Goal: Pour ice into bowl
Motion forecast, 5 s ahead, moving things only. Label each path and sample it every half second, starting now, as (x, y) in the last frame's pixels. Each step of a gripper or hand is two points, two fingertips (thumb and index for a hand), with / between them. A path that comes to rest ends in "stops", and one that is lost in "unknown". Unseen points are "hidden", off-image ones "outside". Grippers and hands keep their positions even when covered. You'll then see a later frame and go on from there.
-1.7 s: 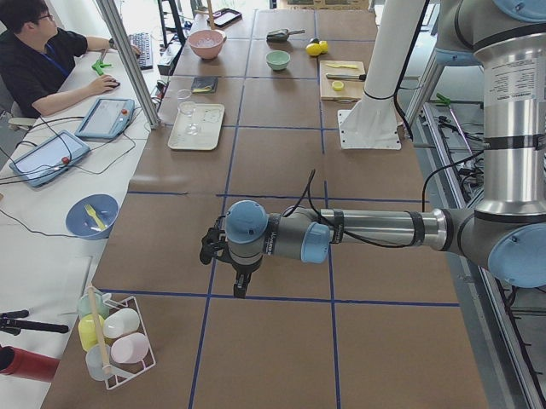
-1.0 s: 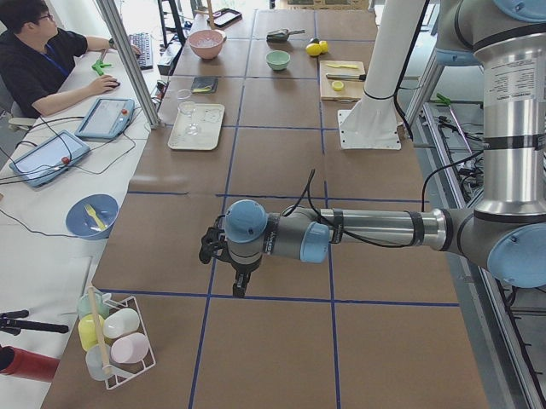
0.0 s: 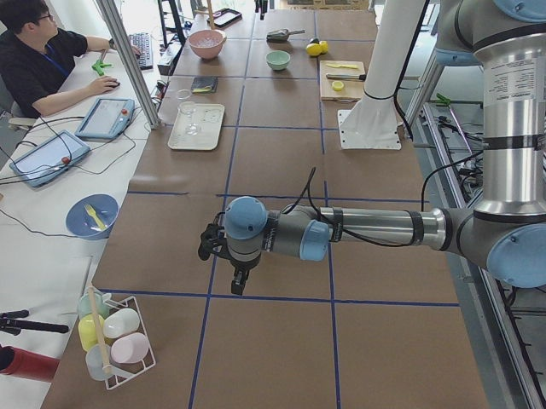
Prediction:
green bowl: (278, 60) (278, 60) (278, 60) (274, 61) (268, 64) (263, 90) (262, 111) (266, 126) (269, 142) stops
robot's left gripper: (240, 287)/(249, 258) (239, 287)/(248, 257) (239, 286)/(248, 257) (239, 287)/(249, 257) (240, 287)/(249, 257) (240, 287)/(249, 257) (239, 286)/(248, 256) (239, 286)/(249, 257) (240, 287)/(250, 258) (226, 271)/(238, 242) (203, 246)/(220, 220)
robot's right gripper: (262, 17)/(258, 11) (269, 40)/(262, 35) (272, 53)/(266, 48) (270, 58)/(268, 56) (264, 58)/(264, 58) (257, 79)/(257, 79) (265, 110)/(265, 110) (269, 131)/(269, 131) (261, 130)/(261, 124) (245, 97)/(244, 87) (234, 58)/(229, 49)

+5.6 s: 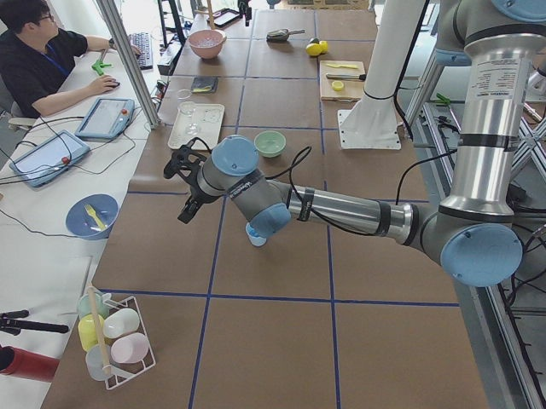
light blue cup: (257, 232) (257, 232) (257, 232) (257, 232) (257, 232) (257, 232) (256, 232) (256, 232) (254, 229) (251, 223) (250, 204)
hand on the right: (130, 51)/(141, 51) (130, 49)/(142, 48) (131, 47)/(143, 44) (131, 45)/(144, 41) stops
robot's left gripper: (184, 216)/(201, 191) (209, 210)/(220, 188) (238, 221)/(244, 199) (259, 230)/(261, 208) (265, 241)/(266, 219) (264, 243)/(265, 222) (261, 243)/(262, 223) (254, 246)/(254, 225) (250, 244)/(250, 224) (247, 238)/(247, 223) (243, 212)/(246, 200)
robot's right gripper: (247, 25)/(242, 17) (253, 20)/(248, 13) stops

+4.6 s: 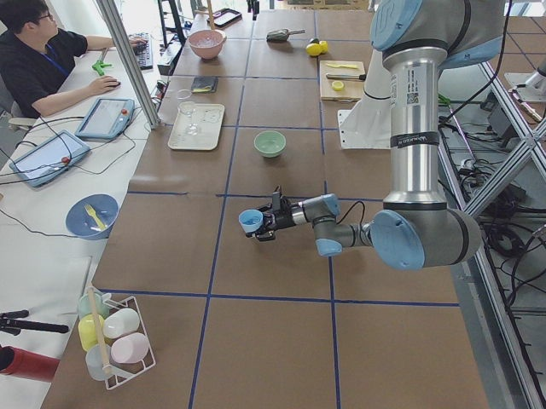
light blue cup: (251, 222) (250, 198) (248, 175) (248, 155) (251, 150) (254, 145) (255, 142) (255, 141) (255, 140) (256, 137) (257, 132)
ice cubes: (251, 221) hidden hidden hidden hidden hidden hidden hidden (270, 148) stops
hand on the left: (110, 79)/(119, 83) (110, 79)/(119, 82) (109, 79)/(119, 82) (110, 78)/(119, 82) (114, 78)/(123, 81) (118, 77)/(128, 80) (120, 77)/(130, 81) stops
robot's left gripper: (246, 235)/(247, 220) (242, 204)/(246, 194) (239, 175)/(246, 169) (239, 158)/(245, 158) (246, 145)/(252, 149) (247, 138)/(253, 148) (247, 135)/(253, 148) (248, 134)/(253, 148) (248, 133)/(252, 148) stops
robot's right gripper: (255, 19)/(250, 11) (255, 16)/(251, 9) (265, 15)/(262, 8) (268, 13)/(266, 6) stops

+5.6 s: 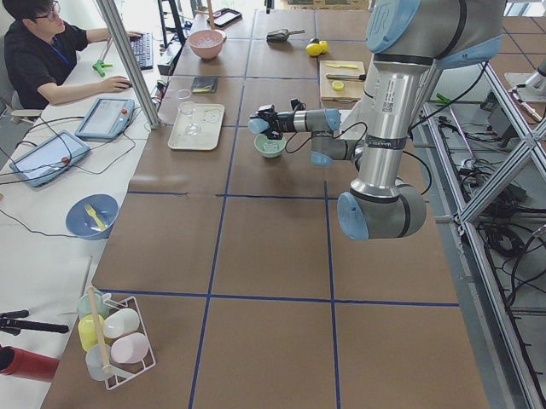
light blue cup: (258, 125) (258, 133) (258, 140) (257, 152) (254, 195) (253, 212) (252, 217) (251, 222) (251, 226) stops
hand on the right: (131, 38)/(142, 34) (131, 38)/(142, 34) (131, 38)/(142, 34) (131, 38)/(142, 34) (131, 38)/(142, 34) (131, 38)/(142, 34) (131, 38)/(142, 34) (131, 38)/(142, 34) (126, 33)/(138, 29) (108, 29)/(116, 23) (83, 25)/(85, 18)
robot's left gripper: (251, 118)/(256, 132) (254, 122)/(264, 125) (256, 131)/(264, 124) (251, 164)/(256, 153) (249, 209)/(252, 195) (246, 234)/(248, 218) (245, 236)/(247, 220) (245, 236)/(247, 221) (246, 238)/(248, 220) (247, 236)/(249, 215) (239, 224)/(244, 203)

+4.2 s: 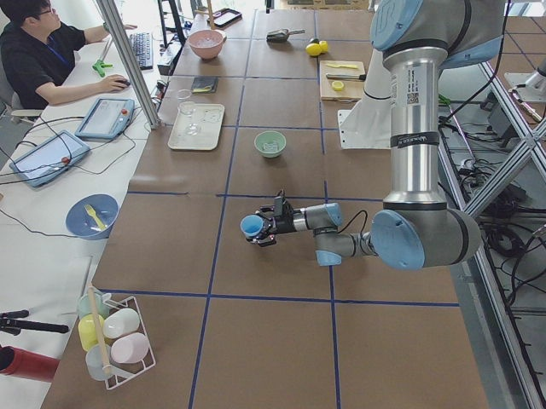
hand on the right: (125, 31)/(136, 27) (99, 27)/(105, 21) (74, 24)/(74, 15) (67, 23)/(64, 14) stops
robot's left gripper: (247, 239)/(249, 218) (246, 232)/(249, 211) (231, 219)/(238, 199) (205, 227)/(220, 212) (180, 247)/(198, 230) (201, 277)/(215, 251) (230, 294)/(244, 265) (238, 300)/(251, 271) (240, 300)/(253, 271) (242, 304)/(254, 274) (242, 304)/(254, 275)
robot's right gripper: (268, 11)/(267, 4) (268, 11)/(267, 4) (267, 11)/(266, 4) (264, 8)/(262, 1) (259, 9)/(255, 2) (251, 22)/(244, 16) (255, 44)/(248, 40) (269, 75)/(263, 71) (273, 109)/(269, 101) (266, 130)/(264, 120) (268, 135)/(268, 128)

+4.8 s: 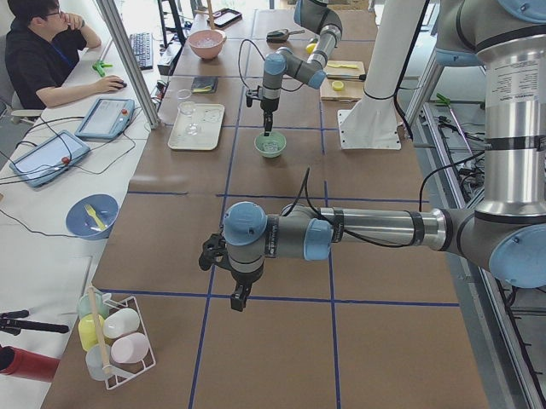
green bowl: (270, 143) (265, 136) (260, 128) (257, 111) (259, 81) (265, 61) (275, 58) stops
ice cubes: (270, 147) (265, 139) (260, 131) (257, 114) (259, 83) (265, 63) (275, 61) stops
robot's left gripper: (242, 304)/(254, 275) (242, 304)/(254, 274) (248, 313)/(259, 282) (255, 306)/(263, 275) (255, 305)/(263, 273) (254, 303)/(262, 272) stops
robot's right gripper: (266, 134)/(266, 125) (270, 135)/(270, 132) (266, 130)/(266, 130) (252, 97)/(252, 97) (250, 65)/(250, 65) (265, 51)/(264, 51) (271, 52)/(271, 52) (269, 52)/(268, 50) (263, 37)/(260, 31) (262, 16)/(259, 8) (271, 8)/(270, 0)

